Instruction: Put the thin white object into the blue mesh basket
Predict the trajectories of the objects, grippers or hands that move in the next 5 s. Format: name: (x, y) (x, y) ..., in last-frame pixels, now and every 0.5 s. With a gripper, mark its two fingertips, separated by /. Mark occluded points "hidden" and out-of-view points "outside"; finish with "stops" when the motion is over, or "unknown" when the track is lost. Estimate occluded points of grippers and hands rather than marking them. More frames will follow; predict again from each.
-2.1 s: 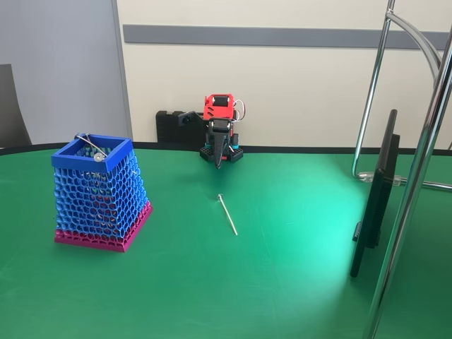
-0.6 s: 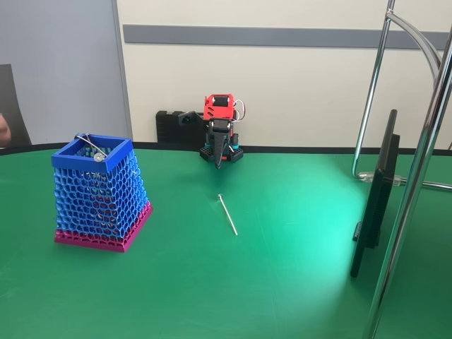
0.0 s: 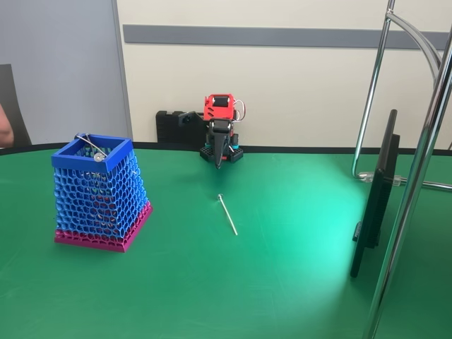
gripper: (217, 171)/(217, 171) (216, 169)/(216, 169) (214, 169)/(214, 169) (210, 176)/(210, 176) (211, 180)/(211, 180) (215, 190)/(216, 190) (215, 198)/(219, 199) (222, 200)/(226, 200) (221, 199)/(225, 199) (221, 197)/(229, 198) (221, 196)/(222, 196)

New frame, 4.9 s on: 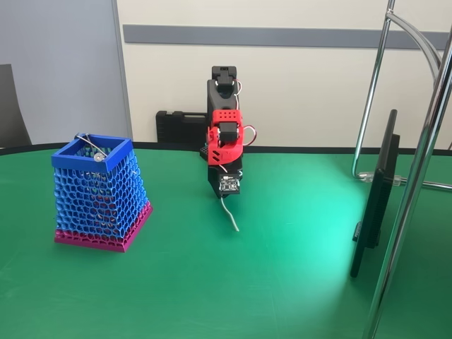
thin white wire with round head: (229, 213) (227, 208) (204, 167) (173, 126) (134, 126) (106, 128) (99, 138) (92, 126) (85, 116) (84, 139) (84, 158)
gripper: (221, 196)/(223, 196) (220, 196)/(221, 196) (241, 179)/(242, 179) (196, 135)/(196, 134) (150, 129)/(149, 128) (104, 120)/(103, 119) (100, 137)/(99, 136) (91, 118)/(88, 116) (85, 106)/(81, 102) (85, 121)/(81, 118) (73, 135)/(65, 128)

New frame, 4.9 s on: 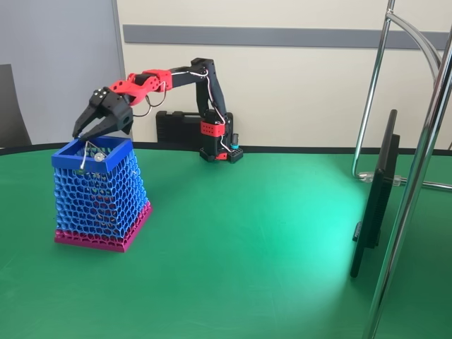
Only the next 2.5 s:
gripper: (73, 140)/(67, 135) (96, 89)/(84, 74) (169, 111)/(168, 94) (208, 155)/(209, 144) (219, 171)/(221, 162) (217, 171)/(219, 164)

